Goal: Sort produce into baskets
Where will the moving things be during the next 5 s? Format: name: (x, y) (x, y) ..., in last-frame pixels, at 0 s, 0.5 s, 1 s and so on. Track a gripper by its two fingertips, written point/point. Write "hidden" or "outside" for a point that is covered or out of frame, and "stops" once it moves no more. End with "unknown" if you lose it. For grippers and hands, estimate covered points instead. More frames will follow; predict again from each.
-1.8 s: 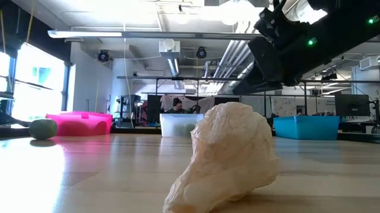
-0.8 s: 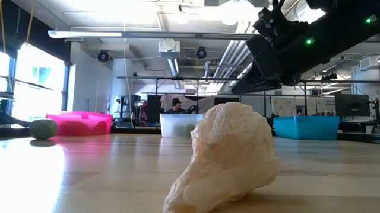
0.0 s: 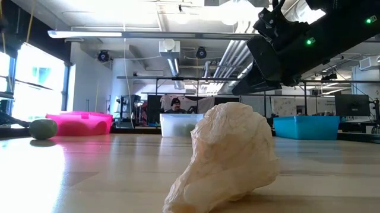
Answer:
small crumpled beige paper: hidden hidden (126, 6) (147, 5) (167, 4) (182, 3) (186, 3) (188, 1) hidden hidden (253, 41)
robot's left gripper: outside outside outside outside outside outside outside outside outside (186, 2)/outside (185, 17)/(182, 1)
robot's right gripper: (234, 92)/(234, 92) (228, 90)/(228, 90) (205, 64)/(210, 68) (193, 35)/(200, 44) outside/(189, 15) outside/(186, 7) outside/(201, 2) outside/(186, 9) outside (197, 4)/(197, 5) (242, 33)/(242, 33)

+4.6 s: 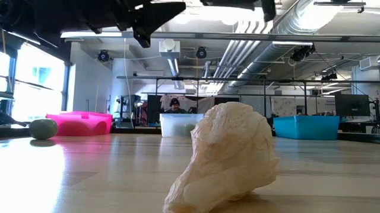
small crumpled beige paper: hidden (253, 41) (276, 75) (299, 109) hidden hidden hidden hidden hidden hidden hidden
robot's left gripper: (185, 6)/outside (185, 19)/(182, 3) (185, 21)/(182, 5) (185, 22)/(181, 7) (185, 23)/(181, 7) (185, 22)/(182, 8) (182, 18)/(182, 17) (180, 30)/(180, 29) (179, 32)/(179, 32) (179, 33)/(179, 33) (179, 36)/(179, 36)
robot's right gripper: (203, 0)/(203, 1) (256, 50)/(256, 50) (308, 101)/(308, 101) (308, 114)/(308, 114) (312, 121)/(314, 121) (297, 106)/(305, 104) (277, 78)/(278, 78) (318, 93)/(318, 93) outside outside outside

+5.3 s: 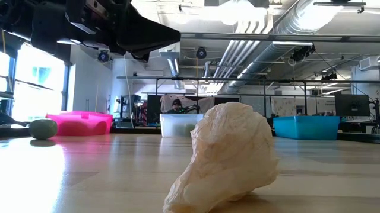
yellow lemon: hidden hidden hidden hidden hidden (153, 2) (153, 4) (152, 5) (151, 7) (152, 26) (123, 62)
robot's left gripper: (179, 37)/(179, 37) (170, 47)/(170, 47) (133, 22)/(133, 22) (137, 21)/(135, 19) (146, 45)/(140, 36) (162, 47)/(155, 33) (165, 21)/outside (169, 11)/outside (167, 8)/outside (167, 39)/(166, 31) (127, 83)/(130, 81)
robot's right gripper: outside outside (370, 110)/(358, 105) (213, 120)/(218, 121) (179, 34)/(182, 41) outside outside outside outside outside outside

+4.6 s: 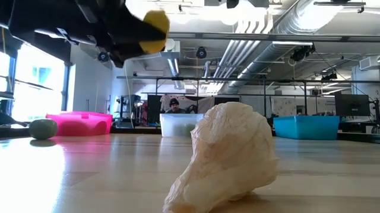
yellow lemon: (153, 32) (116, 69) (90, 95) (85, 99) (85, 99) hidden hidden hidden hidden hidden hidden
robot's left gripper: (165, 46)/(165, 39) (114, 90)/(118, 89) (87, 102)/(92, 103) (80, 105)/(88, 107) (82, 106)/(90, 108) (82, 106)/(92, 107) (111, 80)/(113, 76) (92, 70)/(92, 69) (51, 95)/(45, 95) (63, 108)/(39, 113) (60, 123)/(36, 128)
robot's right gripper: outside outside outside outside outside outside outside outside outside stops

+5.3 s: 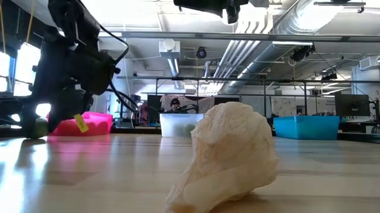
green lime: (36, 128) (85, 128) (157, 109) (182, 99) (182, 117) (178, 127) stops
crumpled beige paper: (225, 160) (225, 160) (225, 160) (225, 160) (225, 160) (225, 160) (225, 160) (225, 160) (225, 154) (234, 119) (282, 71)
robot's left gripper: (49, 129)/(29, 133) (81, 130)/(71, 132) (180, 93)/(179, 92) (187, 86)/(189, 85) (185, 108)/(188, 108) (181, 112)/(185, 113) (199, 94)/(201, 93) (204, 79)/(204, 76) (181, 70)/(178, 66) (146, 67)/(141, 61) (138, 66)/(132, 60)
robot's right gripper: outside/(176, 0) outside/(175, 1) outside/(176, 4) outside/(176, 6) outside/(177, 9) (177, 18)/(181, 34) (234, 1)/(226, 45) (270, 50)/(239, 94) (234, 133)/(215, 147) (226, 102)/(222, 109) (288, 62)/(293, 60)

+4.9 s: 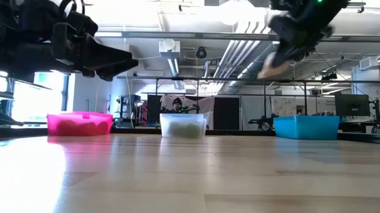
crumpled beige paper: (274, 66) (311, 92) (309, 110) hidden hidden hidden hidden hidden hidden hidden hidden
robot's left gripper: (138, 62)/(132, 57) (138, 68)/(132, 63) (137, 74)/(131, 69) (133, 75)/(130, 73) (122, 57)/(122, 57) (114, 45)/(114, 45) (102, 38)/(102, 38) (102, 53)/(102, 53) (101, 56)/(101, 56) (103, 59)/(103, 59) (103, 59)/(103, 59)
robot's right gripper: (273, 66)/(278, 65) (309, 91)/(316, 89) (307, 112)/(313, 110) (307, 118)/(320, 115) (287, 101)/(287, 101) (273, 91)/(273, 91) (292, 70)/(292, 70) (291, 60)/(291, 60) (289, 76)/(289, 76) stops

